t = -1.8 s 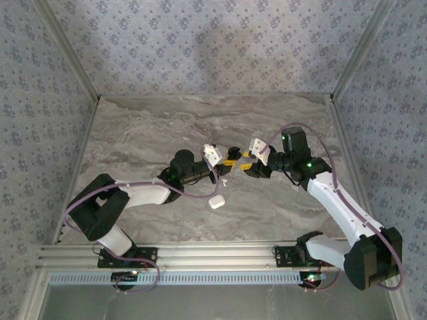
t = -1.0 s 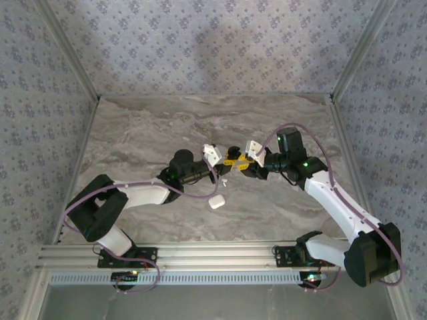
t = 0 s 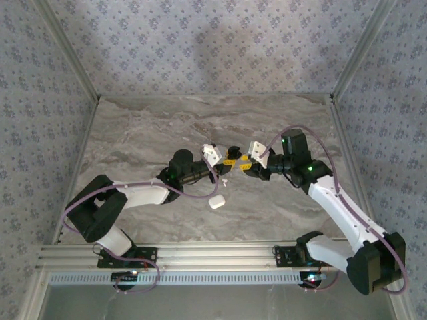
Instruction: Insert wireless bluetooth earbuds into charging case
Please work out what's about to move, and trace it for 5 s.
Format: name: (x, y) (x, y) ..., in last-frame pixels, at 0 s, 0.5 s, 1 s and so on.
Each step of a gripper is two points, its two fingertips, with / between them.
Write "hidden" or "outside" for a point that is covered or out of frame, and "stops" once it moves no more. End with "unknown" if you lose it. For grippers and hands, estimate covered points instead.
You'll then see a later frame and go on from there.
robot's right gripper: (240, 167)/(241, 160) (240, 166)/(242, 160) (243, 163)/(245, 156) (240, 163)/(242, 157) (238, 163)/(239, 159) (235, 163)/(236, 160) (233, 163)/(234, 159) (239, 165)/(243, 147) (235, 166)/(237, 148) (238, 173)/(239, 157) (245, 164)/(251, 151)

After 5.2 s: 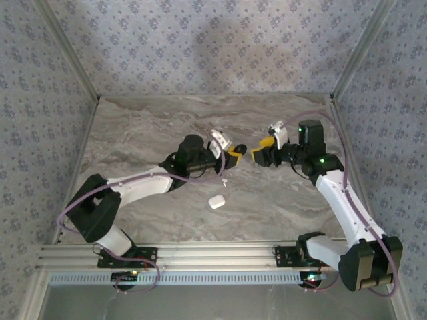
black round charging case: (240, 149) (254, 148) hidden hidden hidden hidden (260, 174) (260, 174) hidden (260, 174) hidden
robot's left gripper: (238, 152)/(240, 154) (250, 151)/(252, 151) (263, 165)/(266, 164) (263, 172)/(266, 171) (262, 173)/(266, 172) (257, 177)/(264, 174) (250, 176)/(259, 173) (225, 164)/(235, 162) (179, 181)/(190, 177) (165, 187)/(176, 181) (160, 191)/(170, 185)
robot's right gripper: (251, 152)/(259, 144) (279, 146)/(290, 150) (288, 161)/(298, 168) (288, 162)/(298, 169) (288, 162)/(298, 169) (288, 162)/(298, 169) (284, 166)/(295, 174) (265, 173)/(279, 176) (232, 184)/(247, 180) (214, 196)/(232, 187) (208, 204)/(226, 194)

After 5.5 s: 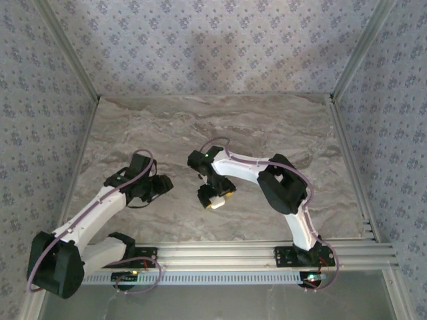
white charging case: (217, 201) (220, 189) (224, 176) (220, 166) (207, 164) hidden hidden (205, 163) (212, 170) (215, 173) (214, 173)
robot's left gripper: (159, 192)/(169, 186) (159, 192)/(169, 186) (162, 184)/(171, 180) (178, 168)/(186, 173) (195, 165)/(202, 175) (195, 159)/(204, 168) (198, 157)/(203, 163) (204, 162)/(206, 166) (211, 170)/(213, 174) stops
robot's right gripper: (209, 206)/(226, 198) (210, 206)/(224, 199) (215, 195)/(228, 192) (216, 159)/(227, 162) (202, 160)/(212, 162) (197, 160)/(206, 161) (195, 161)/(204, 162) (206, 156)/(218, 153) (225, 174)/(228, 160) (223, 180)/(223, 166) (219, 180)/(218, 173)

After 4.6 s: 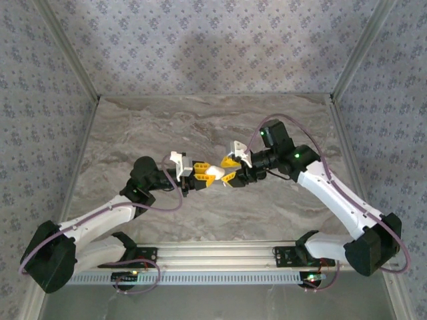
white charging case: (215, 173) (214, 173) (221, 179) (223, 183) (218, 181) (217, 180) (217, 179) (217, 177) (211, 174) (203, 170) (199, 169)
robot's left gripper: (214, 170)/(215, 174) (214, 171)/(215, 176) (211, 167)/(214, 181) (215, 177)/(216, 191) (217, 179)/(217, 189) (217, 179)/(218, 185) (217, 180)/(218, 185) (217, 177)/(218, 182) (218, 182)/(218, 187) (204, 172)/(206, 176) (197, 173)/(199, 176)
robot's right gripper: (222, 180)/(222, 167) (219, 179)/(219, 174) (229, 179)/(229, 174) (229, 186)/(228, 181) (222, 183)/(221, 179) (221, 185)/(221, 180) (221, 186)/(221, 175) (226, 179)/(226, 169) (227, 167)/(229, 157) (231, 160)/(238, 154) (226, 168)/(236, 166)

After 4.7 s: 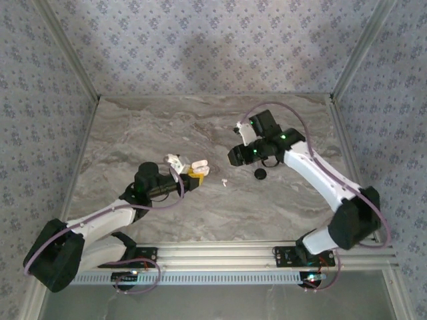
robot's right gripper: (230, 160)/(238, 157) (222, 172)/(233, 170) (219, 181)/(230, 178) (220, 184)/(229, 181) (221, 183)/(227, 181) (222, 175)/(229, 174) (221, 180)/(229, 178) stops

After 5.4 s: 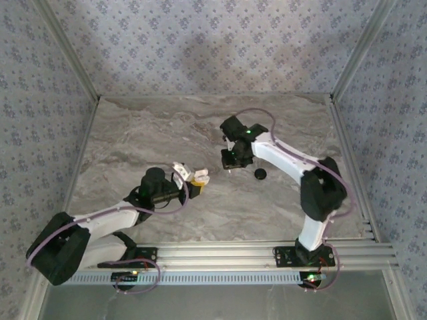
white charging case: (202, 177) (214, 164) (218, 163) (219, 162) (218, 161) (217, 160) (217, 158) (216, 158) (218, 159) stops
robot's left gripper: (201, 179)/(204, 183) (214, 166)/(217, 170) (219, 165)/(221, 169) (219, 164)/(221, 168) (219, 164)/(221, 168) (218, 162)/(221, 166) (218, 160)/(220, 165) (218, 160)/(220, 164) (219, 160)/(221, 164) stops
robot's right gripper: (226, 167)/(232, 166) (228, 151)/(233, 151) (226, 152)/(231, 151) (226, 154)/(230, 154) (225, 155)/(229, 154) (223, 156)/(228, 156) (223, 157)/(227, 157) (219, 159)/(228, 157) (228, 152)/(241, 147) (236, 163)/(241, 152) (235, 172)/(238, 165)

